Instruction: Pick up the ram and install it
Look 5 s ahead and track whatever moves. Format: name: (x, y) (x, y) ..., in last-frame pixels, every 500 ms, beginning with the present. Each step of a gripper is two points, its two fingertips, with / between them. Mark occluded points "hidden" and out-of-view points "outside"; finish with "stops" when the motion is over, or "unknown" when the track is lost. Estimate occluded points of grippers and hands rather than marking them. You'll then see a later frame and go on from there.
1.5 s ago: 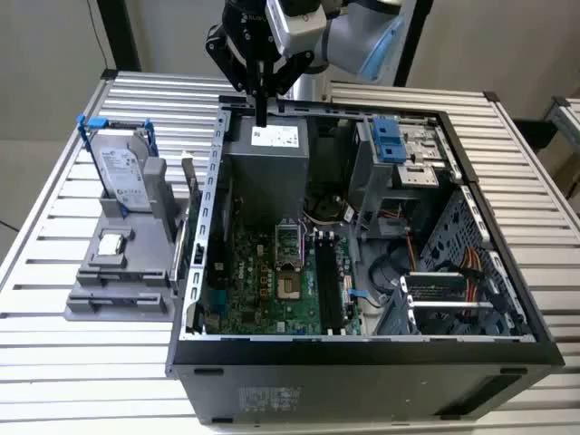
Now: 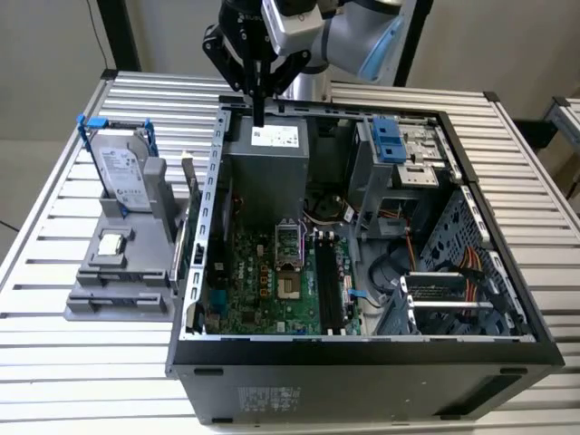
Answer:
black gripper: (256, 126)/(261, 126) (254, 126)/(259, 126) (252, 126)/(258, 126) (250, 126)/(256, 126) (248, 126)/(254, 126) (246, 125)/(251, 125) (243, 125)/(249, 125) (240, 125)/(246, 125) (238, 125)/(243, 125) (235, 124)/(240, 124) (232, 124)/(238, 124)

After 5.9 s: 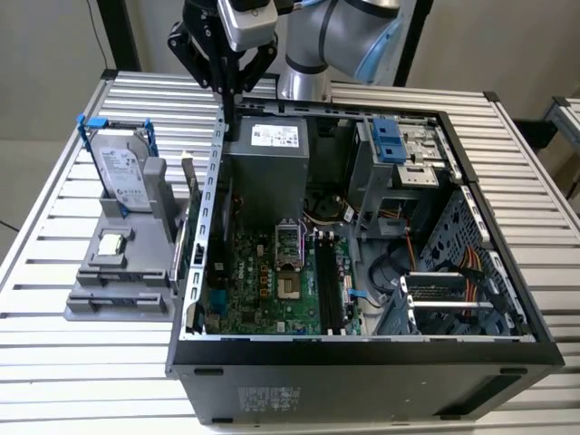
black gripper: (227, 124)/(233, 124) (224, 124)/(230, 124) (222, 123)/(227, 123) (219, 123)/(225, 123) (217, 123)/(222, 123) (214, 122)/(220, 122) (212, 122)/(217, 122) (209, 122)/(214, 122) (206, 122)/(212, 122) (204, 121)/(209, 121) (202, 121)/(207, 121)

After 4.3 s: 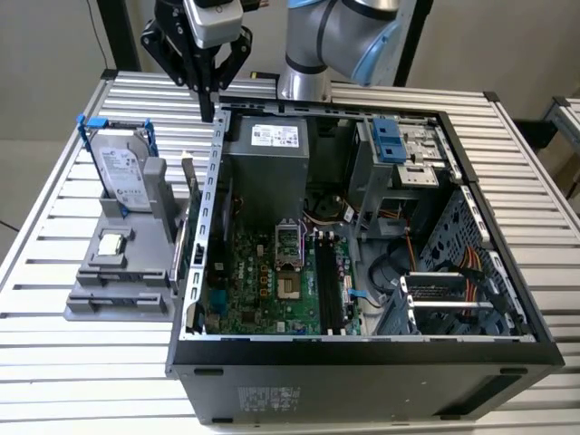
black gripper: (205, 121)/(210, 121) (203, 121)/(208, 121) (200, 121)/(206, 121) (198, 121)/(203, 121) (195, 121)/(200, 121) (192, 121)/(198, 121) (190, 120)/(195, 120) (187, 120)/(193, 120) (185, 120)/(190, 120) (182, 119)/(188, 119) (180, 119)/(185, 119)

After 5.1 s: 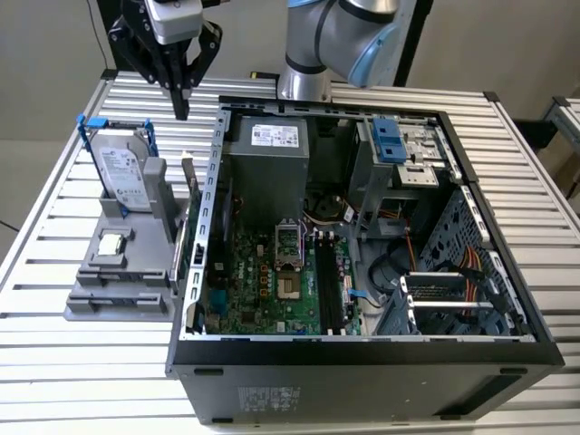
black gripper: (179, 119)/(185, 119) (177, 119)/(182, 119) (173, 118)/(179, 118) (169, 118)/(175, 118) (167, 118)/(172, 118) (163, 118)/(169, 118) (160, 117)/(165, 117) (156, 117)/(162, 117) (153, 117)/(158, 117) (150, 116)/(155, 116) (146, 115)/(152, 115)

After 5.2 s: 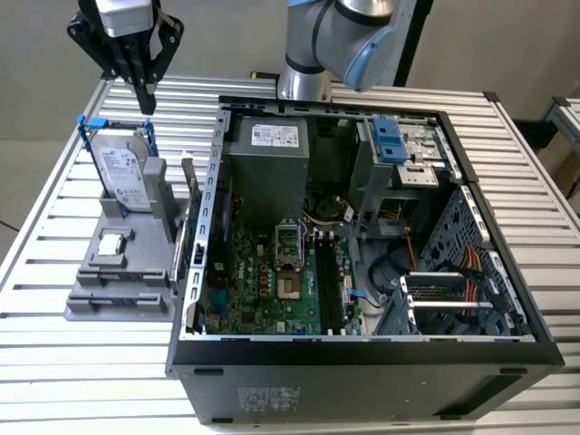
black gripper: (145, 114)/(150, 114) (142, 113)/(147, 113) (139, 112)/(144, 112) (136, 111)/(141, 111) (133, 110)/(138, 110) (130, 109)/(135, 109) (126, 109)/(132, 109) (123, 108)/(129, 108) (120, 107)/(125, 107) (117, 105)/(123, 105) (114, 104)/(120, 104)

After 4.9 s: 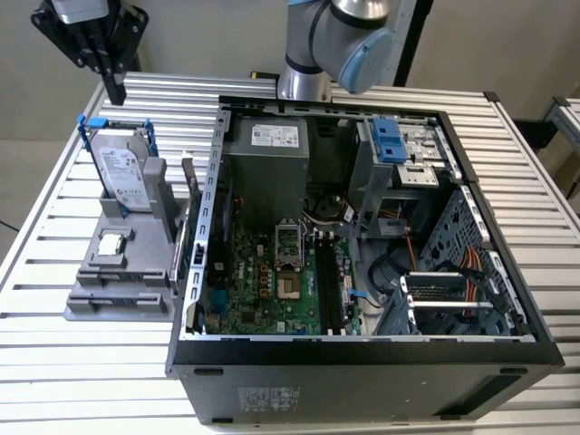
black gripper: (115, 104)/(121, 104) (112, 103)/(117, 103) (108, 102)/(114, 102) (105, 101)/(111, 101) (103, 99)/(108, 100) (100, 98)/(106, 99) (99, 98)/(104, 99) (99, 98)/(104, 99) (98, 99)/(103, 100) (96, 101)/(102, 102) (94, 104)/(100, 105)

